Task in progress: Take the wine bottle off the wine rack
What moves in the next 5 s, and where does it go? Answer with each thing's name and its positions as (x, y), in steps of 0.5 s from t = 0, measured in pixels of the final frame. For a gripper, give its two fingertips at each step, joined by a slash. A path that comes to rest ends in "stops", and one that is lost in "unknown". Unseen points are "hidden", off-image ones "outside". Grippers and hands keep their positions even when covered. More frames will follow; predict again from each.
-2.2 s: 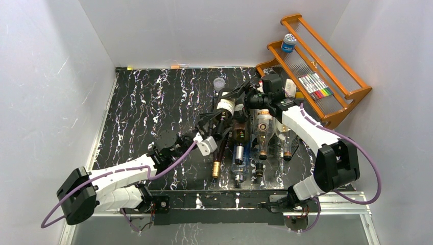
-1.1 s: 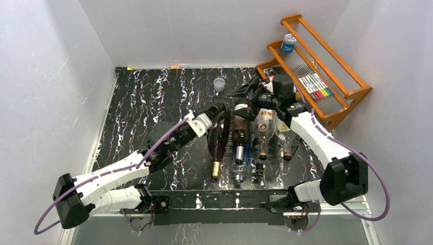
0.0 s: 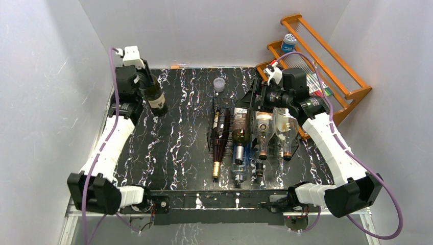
green wine bottle with white label: (155, 93) (139, 86) (135, 80) stops
robot's left gripper: (142, 70)/(148, 70) (129, 67)/(134, 66) (122, 60)/(127, 59) (114, 63)/(133, 58) (117, 76)/(135, 68) (160, 90)/(178, 91) (166, 93)/(186, 99) (167, 94)/(187, 100) (166, 94)/(187, 100) (168, 95)/(188, 100) (177, 97)/(196, 106)
robot's right gripper: (237, 104)/(250, 107) (238, 110)/(253, 112) (239, 111)/(253, 113) (239, 111)/(253, 113) (238, 114)/(253, 116) (234, 119)/(253, 122) (233, 120)/(253, 122) (234, 121)/(253, 124) (235, 121)/(252, 123) (234, 118)/(251, 125) (234, 113)/(247, 123)

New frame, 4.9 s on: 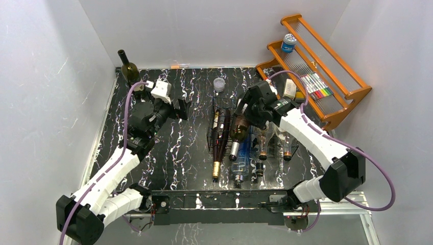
green wine bottle with brown label: (239, 126) (239, 122) (237, 119) (235, 120) (234, 120) (234, 120) (230, 119) (206, 108) (182, 97) (158, 86) (155, 82)
robot's left gripper: (171, 94)/(191, 100) (187, 102)/(202, 117) (217, 119)/(224, 142) (239, 121)/(240, 142) (246, 126)/(245, 143) (248, 128)/(247, 144) (250, 132)/(250, 138) (244, 126)/(244, 133) (221, 95)/(226, 101) (160, 64)/(166, 65) (148, 65)/(154, 65)
robot's right gripper: (235, 114)/(250, 122) (234, 111)/(246, 121) (235, 107)/(243, 119) (231, 108)/(237, 122) (231, 109)/(236, 123) (230, 108)/(235, 124) (229, 109)/(234, 125) (233, 105)/(239, 121) (237, 101)/(246, 112) (247, 102)/(262, 109) (253, 99)/(270, 103)

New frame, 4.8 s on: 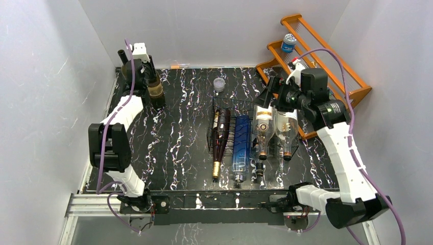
green wine bottle with brown label: (155, 86) (154, 77) stops
robot's left gripper: (147, 64)/(152, 64) (147, 56)/(152, 55) (145, 57)/(150, 57) (138, 59)/(153, 58) (134, 58)/(154, 55) (142, 71)/(160, 65) (162, 90)/(178, 88) (176, 92)/(193, 96) (176, 93)/(194, 97) (177, 96)/(195, 100) (177, 97)/(195, 100)
robot's right gripper: (254, 101)/(271, 104) (257, 104)/(274, 104) (255, 106)/(272, 106) (255, 106)/(272, 106) (256, 114)/(272, 115) (258, 128)/(275, 130) (261, 145)/(278, 151) (260, 148)/(275, 155) (252, 150)/(266, 155) (254, 147)/(265, 152) (255, 146)/(263, 150)

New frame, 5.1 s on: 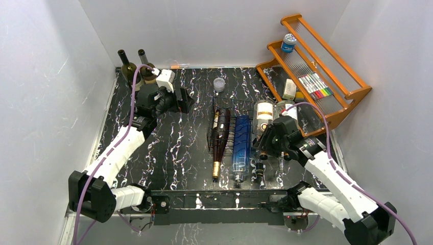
clear bottle with orange-striped label: (264, 126) (264, 126) (265, 127) (262, 123) (242, 110) (221, 101) (197, 116) (186, 136) (189, 141) (190, 143) (189, 145)
robot's left gripper: (177, 97)/(195, 100) (175, 94)/(193, 98) (174, 94)/(193, 98) (173, 95)/(192, 99) (168, 93)/(187, 98) (179, 108)/(193, 128) (181, 117)/(190, 140) (187, 131)/(193, 153) (193, 136)/(199, 157) (196, 135)/(202, 153) (198, 138)/(201, 149)
robot's right gripper: (255, 146)/(263, 150) (257, 145)/(264, 149) (259, 148)/(266, 151) (256, 145)/(263, 147) (238, 128)/(245, 130) (221, 118)/(227, 120) (200, 138)/(207, 138) (195, 148)/(202, 148) (196, 152)/(203, 152) (192, 151)/(201, 152) (188, 147)/(199, 149)

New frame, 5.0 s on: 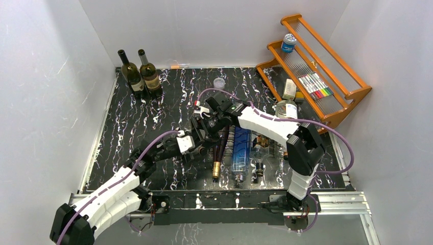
clear bottle with orange-striped label: (189, 145) (186, 145) (182, 146) (178, 140) (166, 129) (139, 115) (128, 105) (122, 102) stops
robot's left gripper: (198, 138)/(202, 153) (195, 137)/(199, 146) (189, 132)/(194, 140) (179, 122)/(185, 126) (156, 106)/(163, 107) (121, 93)/(127, 91) (106, 85)/(112, 83) (100, 87)/(114, 80) (97, 92)/(115, 80) (124, 99)/(141, 90) (157, 98)/(175, 98)
robot's right gripper: (189, 150)/(200, 151) (184, 143)/(195, 146) (186, 123)/(197, 127) (219, 99)/(230, 102) (230, 109)/(242, 109) (234, 113)/(248, 112) (238, 117)/(252, 115) (238, 117)/(253, 115) (238, 119)/(252, 117) (255, 126)/(274, 126) (277, 138)/(299, 145)

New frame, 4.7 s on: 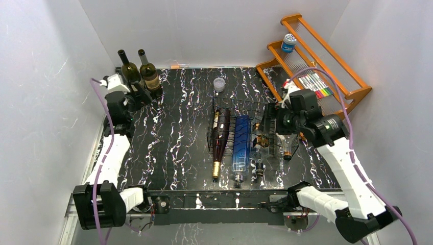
clear bottle with cream label: (286, 127) (286, 127) (286, 127) (286, 126) (285, 124) (283, 122) (275, 121) (264, 118) (254, 119) (247, 120) (243, 120)
robot's left gripper: (129, 99)/(147, 91) (159, 98)/(177, 99) (166, 100)/(184, 103) (168, 100)/(186, 104) (168, 100)/(186, 104) (168, 100)/(186, 103) (168, 100)/(186, 103) (168, 101)/(186, 104) (172, 102)/(189, 106) (183, 104)/(198, 110) (198, 110)/(210, 118)
robot's right gripper: (259, 127)/(279, 128) (277, 140)/(298, 147) (274, 143)/(292, 149) (274, 145)/(289, 152) (276, 146)/(286, 150) (275, 139)/(282, 143) (272, 138)/(279, 142) (263, 134)/(269, 138) (255, 132)/(261, 136) (253, 128)/(259, 132) (251, 128)/(256, 132)

